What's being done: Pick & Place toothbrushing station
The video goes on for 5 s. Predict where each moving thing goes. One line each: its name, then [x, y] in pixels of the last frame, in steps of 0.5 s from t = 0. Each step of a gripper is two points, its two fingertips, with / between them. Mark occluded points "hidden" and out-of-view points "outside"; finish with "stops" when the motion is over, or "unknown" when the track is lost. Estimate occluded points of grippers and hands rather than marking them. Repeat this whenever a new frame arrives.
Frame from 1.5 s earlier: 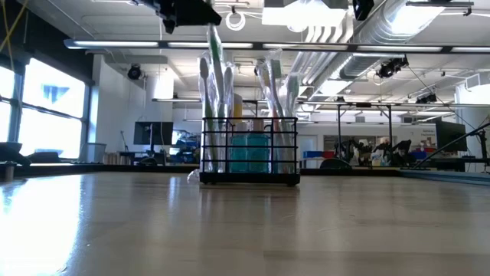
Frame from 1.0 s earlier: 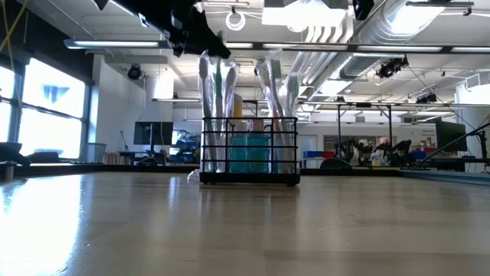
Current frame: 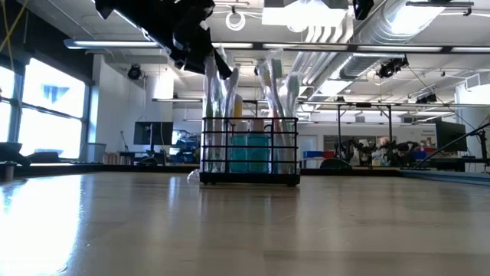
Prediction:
mint green wrapped toothbrush: [236, 176] [236, 176] [236, 176] [236, 176] [236, 176] [236, 176] [236, 176] [236, 176] [236, 176] [236, 176] [234, 162]
robot's left gripper: [227, 76]/[230, 74] [235, 53]/[236, 55] [213, 18]/[216, 18] [164, 80]/[169, 76] [180, 124]/[183, 121] [189, 143]/[193, 143] [196, 164]/[202, 165] [201, 170]/[208, 173] [197, 177]/[203, 179] [196, 180]/[197, 180] [199, 163]/[199, 163]

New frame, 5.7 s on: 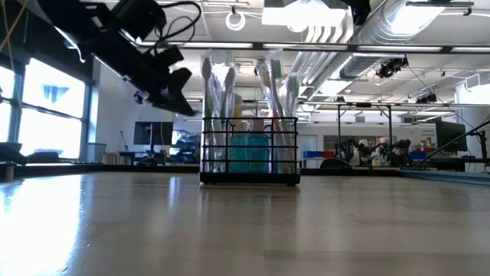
mint green wrapped toothbrush: [228, 117] hidden hidden hidden hidden hidden [321, 8] [325, 9] [318, 17] [324, 16] [328, 16]
robot's left gripper: [193, 113]/[193, 113] [199, 38]/[200, 38] outside outside outside outside outside outside outside outside outside
robot's right gripper: outside outside outside outside outside outside outside/[289, 4] outside/[288, 2] outside outside outside

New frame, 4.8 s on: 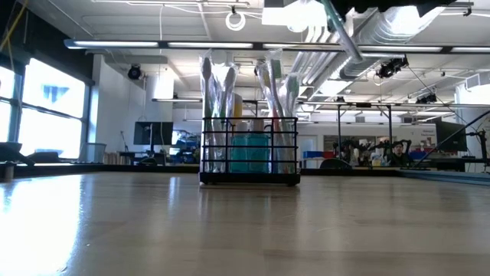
mint green wrapped toothbrush: [332, 13] [321, 19] [310, 26] [290, 64] [276, 72] [275, 80] [274, 88] [272, 95] [270, 103] stops
robot's right gripper: outside outside outside [278, 39]/[278, 39] [261, 34]/[261, 35] [266, 55]/[265, 56] [267, 52]/[266, 52] [261, 74]/[261, 74] [258, 69]/[258, 70] [256, 83]/[255, 85] [255, 83]/[254, 87]

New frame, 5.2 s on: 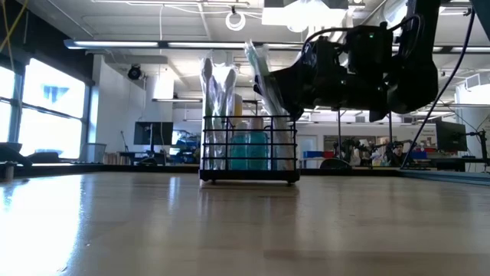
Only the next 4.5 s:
robot's left gripper: outside outside outside outside outside outside [106, 29]/[95, 15] [92, 18]/[92, 18] [97, 36]/[97, 36] [87, 54]/[87, 54]
robot's right gripper: [254, 81]/[253, 88] [254, 75]/[252, 86] [259, 52]/[256, 64] [265, 31]/[262, 44] outside/[300, 1] outside outside [379, 11]/[379, 11] [380, 19]/[380, 19] [380, 30]/[380, 30]

